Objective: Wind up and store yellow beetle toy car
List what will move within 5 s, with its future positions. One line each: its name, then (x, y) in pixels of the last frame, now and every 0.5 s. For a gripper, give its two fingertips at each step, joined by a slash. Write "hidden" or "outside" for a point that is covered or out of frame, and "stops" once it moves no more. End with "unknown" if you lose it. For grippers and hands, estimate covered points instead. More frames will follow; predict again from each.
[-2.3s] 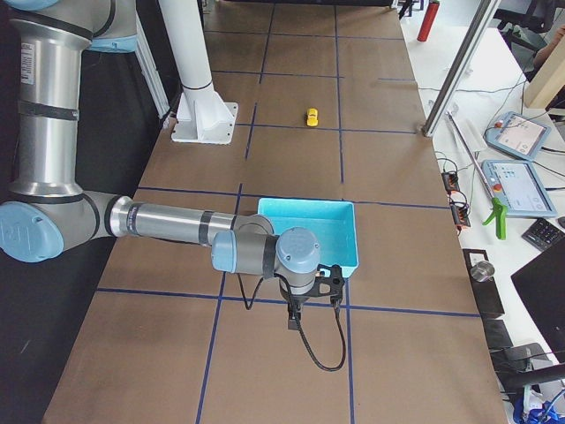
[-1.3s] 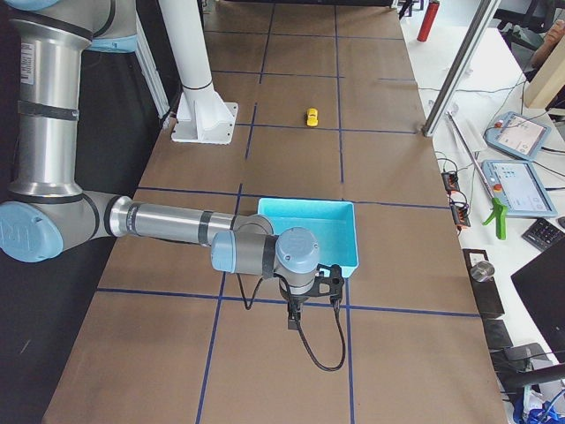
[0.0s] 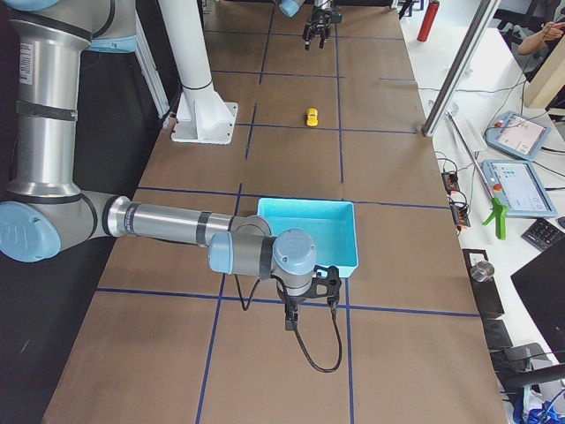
robot's left gripper: (322, 50)/(310, 52) (305, 82)/(287, 84) (295, 96)/(276, 97) (305, 98)/(285, 99) (320, 103)/(300, 102) (322, 110)/(303, 108) (321, 115)/(302, 113) (320, 119)/(301, 117) (321, 122)/(303, 120) (320, 123)/(305, 122) (319, 123)/(309, 122)

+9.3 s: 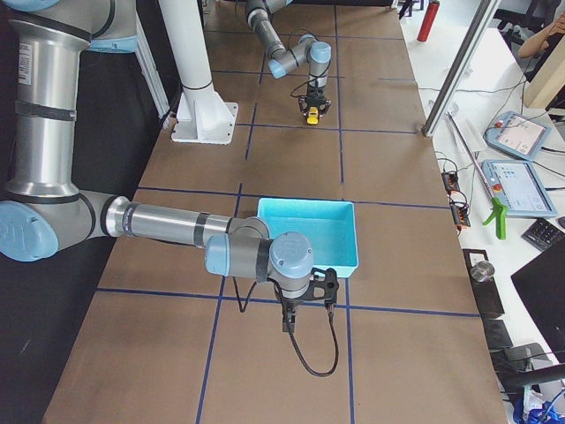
yellow beetle toy car: (313, 116) (311, 113) (309, 112) (308, 115) (306, 155) (305, 177) (305, 190) (305, 198) stops
robot's left gripper: (318, 123)/(308, 122) (317, 120)/(307, 119) (315, 117)/(305, 116) (318, 116)/(302, 114) (319, 115)/(301, 113) (322, 113)/(304, 111) (332, 104)/(313, 104) (340, 88)/(323, 89) (347, 60)/(334, 63) (346, 27)/(337, 32) (339, 0)/(334, 7)
robot's right gripper: (292, 290)/(289, 323) (292, 290)/(289, 323) (292, 290)/(289, 323) (292, 290)/(289, 323) (292, 290)/(289, 323) (291, 290)/(289, 323) (292, 290)/(289, 323) (291, 290)/(288, 323) (293, 288)/(291, 321) (297, 278)/(296, 311) (305, 256)/(307, 287)

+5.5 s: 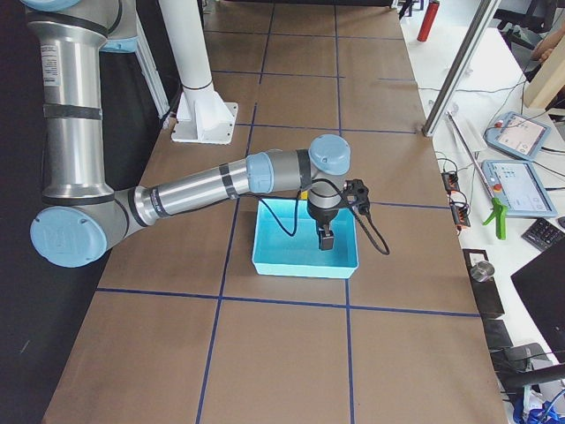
yellow beetle toy car: (305, 198) (305, 198) (305, 198) (305, 198) (305, 198) (305, 198) (306, 198) (306, 199) (313, 193) (318, 189) (318, 197)
robot's right gripper: (316, 218)/(323, 246) (329, 179)/(343, 201) (315, 153)/(337, 166) (300, 160)/(324, 166) (296, 185)/(320, 187) (293, 190)/(316, 191) (293, 195)/(316, 196) (296, 198)/(315, 199) (303, 197)/(314, 198) (312, 173)/(324, 174) (306, 161)/(318, 163)

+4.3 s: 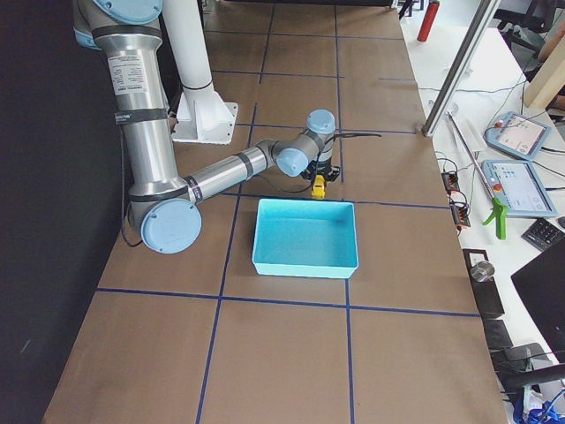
yellow beetle toy car: (319, 186) (318, 195) (317, 203) (317, 215) (314, 229) (307, 233) (301, 237) (297, 239) stops
robot's right gripper: (312, 184)/(324, 185) (308, 157)/(320, 158) (307, 186)/(320, 187) (310, 211)/(323, 212) (309, 228)/(321, 229) (299, 234)/(311, 236) (294, 235)/(306, 237) (289, 230)/(311, 233) (291, 218)/(316, 220) (300, 202)/(326, 211) (315, 203)/(332, 225)

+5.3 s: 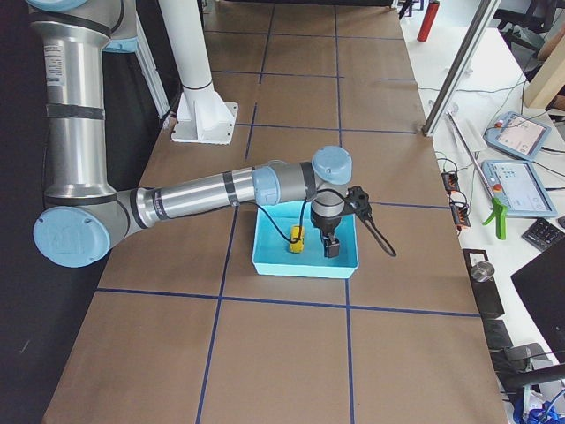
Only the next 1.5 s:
robot's right gripper: (317, 230)/(326, 257) (309, 266)/(311, 297) (306, 274)/(305, 306) (303, 276)/(302, 308)

